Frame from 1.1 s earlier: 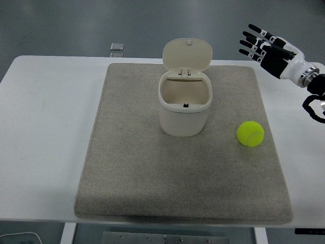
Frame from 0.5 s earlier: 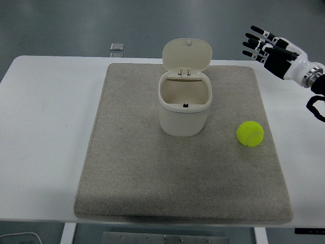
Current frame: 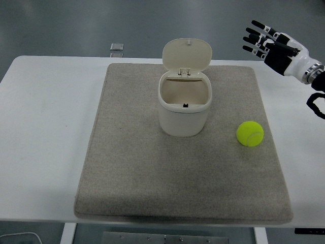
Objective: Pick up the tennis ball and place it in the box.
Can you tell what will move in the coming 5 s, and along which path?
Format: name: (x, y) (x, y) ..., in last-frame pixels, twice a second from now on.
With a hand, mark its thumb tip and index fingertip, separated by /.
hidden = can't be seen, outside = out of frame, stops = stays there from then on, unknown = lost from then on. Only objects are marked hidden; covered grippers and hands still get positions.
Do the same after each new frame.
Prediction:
yellow-green tennis ball: (250, 134) (250, 134) (250, 134) (250, 134) (250, 134) (250, 134) (250, 134) (250, 134) (250, 134) (250, 133) (247, 123)
black and white robot hand: (259, 43)/(252, 22) (258, 49)/(251, 26) (263, 46)/(264, 25) (255, 66)/(254, 40) (253, 95)/(243, 62) (256, 119)/(238, 84) (256, 135)/(238, 102) (255, 145)/(236, 113) (255, 148)/(236, 119) (254, 146)/(238, 122) (251, 136)/(234, 112)

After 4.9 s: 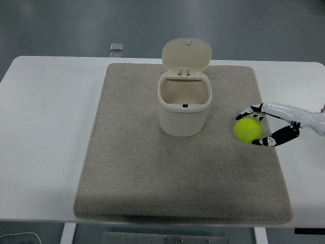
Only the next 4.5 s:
yellow-green tennis ball: (248, 130) (243, 99) (209, 84) (195, 83) (194, 82) (191, 100) (190, 103) stops
black and white robot hand: (252, 142)/(236, 118) (247, 115)/(229, 87) (213, 100)/(195, 71) (198, 98)/(182, 70) (197, 96)/(182, 69) (201, 102)/(183, 65) (222, 94)/(205, 55) (253, 63)/(244, 33) (268, 52)/(261, 30) (263, 58)/(255, 39)

